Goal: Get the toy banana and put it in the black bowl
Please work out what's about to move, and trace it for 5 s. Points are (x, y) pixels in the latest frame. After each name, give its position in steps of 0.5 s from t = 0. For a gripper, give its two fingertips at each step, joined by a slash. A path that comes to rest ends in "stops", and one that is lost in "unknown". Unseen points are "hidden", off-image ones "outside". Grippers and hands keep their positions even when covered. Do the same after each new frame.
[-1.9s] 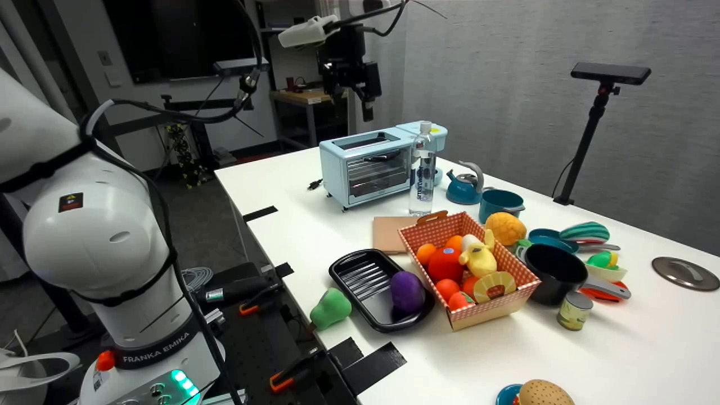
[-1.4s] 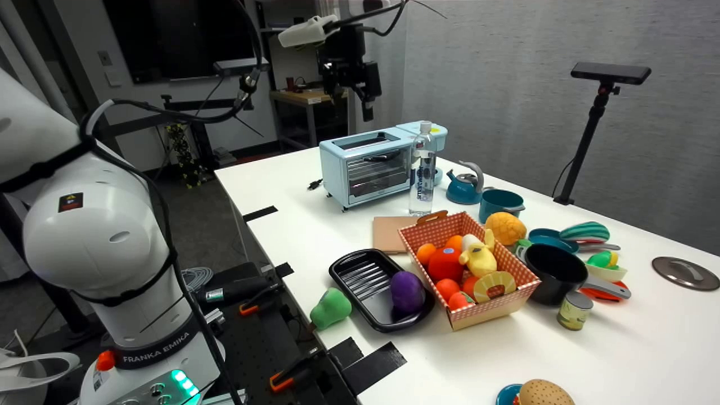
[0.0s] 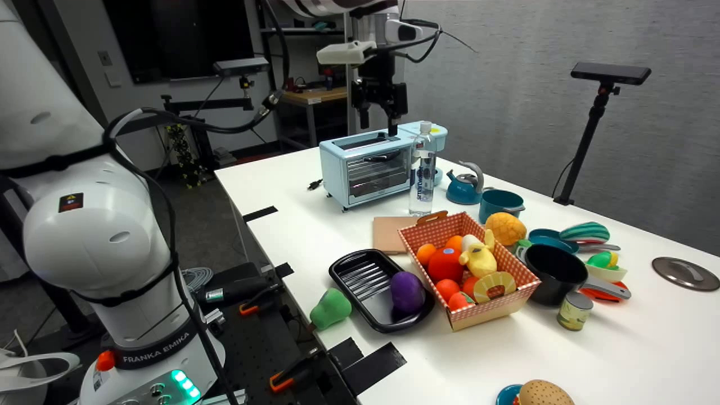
gripper: (393, 134)/(367, 128) (415, 133)/(389, 124) (437, 134)/(411, 120) (463, 137)/(436, 121) (483, 142)/(455, 125) (493, 162)/(464, 143) (497, 180)/(468, 160) (494, 194)/(465, 173) (491, 206)/(463, 186) (499, 217)/(473, 195) (494, 229)/(470, 206)

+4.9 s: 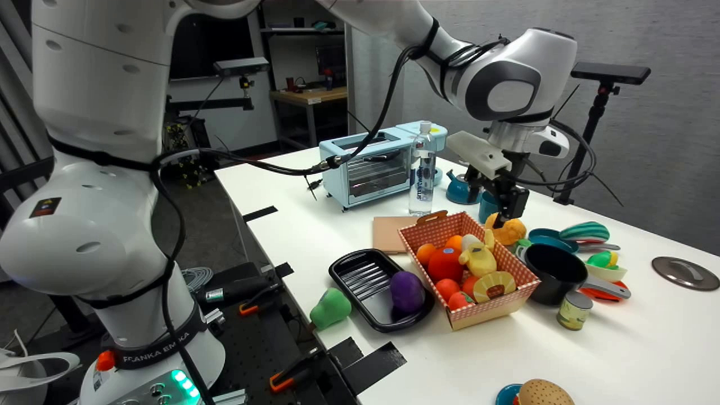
gripper: (497, 227)/(472, 205) (489, 230)/(468, 205) (489, 229)/(469, 202) (462, 216)/(443, 191) (460, 224)/(442, 197) (473, 234)/(456, 204) (477, 244)/(462, 212) (483, 252)/(467, 220) (492, 258)/(476, 227) (493, 259)/(476, 229) (490, 263)/(473, 234)

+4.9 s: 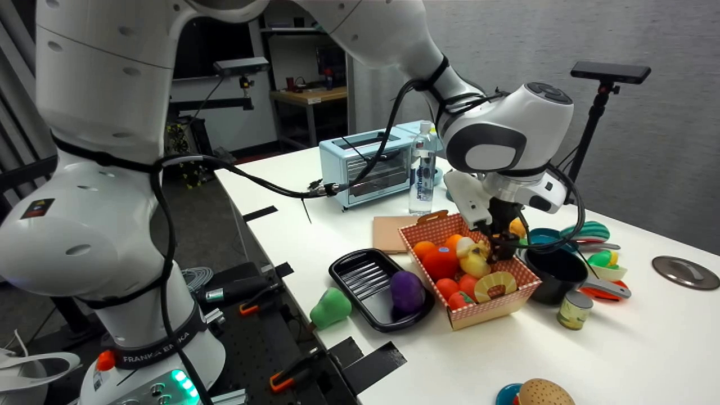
yellow plush toy banana: (472, 258) (478, 257) (481, 239) (487, 214) (511, 195) (535, 176) (550, 183) (563, 191) (566, 200) (564, 214) (548, 264)
gripper: (490, 263)/(473, 233) (486, 251)/(478, 237) (486, 229)/(486, 229) (490, 190)/(490, 189) (509, 161)/(509, 160) (544, 158)/(543, 157) (559, 168)/(559, 168) (573, 175)/(572, 174) (581, 185)/(580, 184) (579, 189)/(575, 183) (581, 195)/(565, 171)

